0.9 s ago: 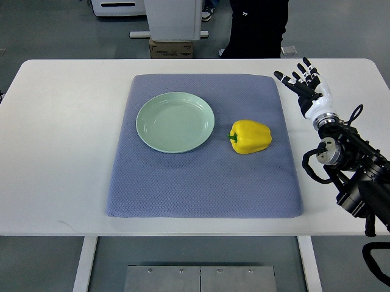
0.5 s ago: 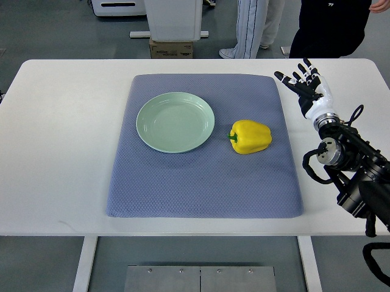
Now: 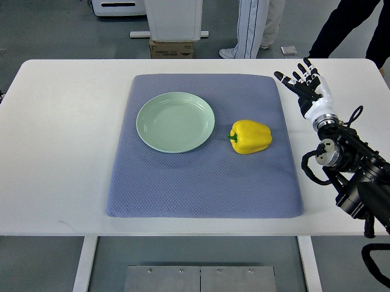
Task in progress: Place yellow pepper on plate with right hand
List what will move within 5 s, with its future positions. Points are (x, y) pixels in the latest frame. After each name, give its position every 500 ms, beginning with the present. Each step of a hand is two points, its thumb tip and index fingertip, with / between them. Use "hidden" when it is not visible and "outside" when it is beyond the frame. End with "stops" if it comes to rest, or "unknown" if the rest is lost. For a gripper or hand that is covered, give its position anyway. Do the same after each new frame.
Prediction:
yellow bell pepper: (250, 137) (250, 137) (250, 137) (250, 137) (250, 137) (250, 137) (250, 137) (250, 137) (250, 137) (249, 135) (240, 128)
black and white robot hand: (275, 73)/(305, 58) (279, 71)/(309, 56) (282, 70)/(313, 53) (280, 70)/(310, 44) (264, 89)/(280, 50) (239, 120)/(233, 66) (236, 142)/(217, 89) (241, 152)/(219, 102) (248, 152)/(227, 114) (250, 150)/(231, 120) (240, 142)/(223, 112)

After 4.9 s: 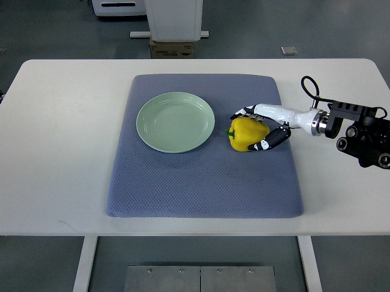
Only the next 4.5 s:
yellow bell pepper: (248, 134) (206, 105) (184, 100) (179, 113) (182, 125) (181, 128) stops
black and white robot hand: (249, 148)/(231, 118) (206, 119)/(187, 87) (184, 115)/(165, 82) (179, 127)/(160, 96) (182, 137)/(165, 104) (181, 131)/(165, 87) (181, 120)/(170, 66) (197, 87)/(209, 42) (237, 54)/(263, 23) (271, 42)/(302, 21)

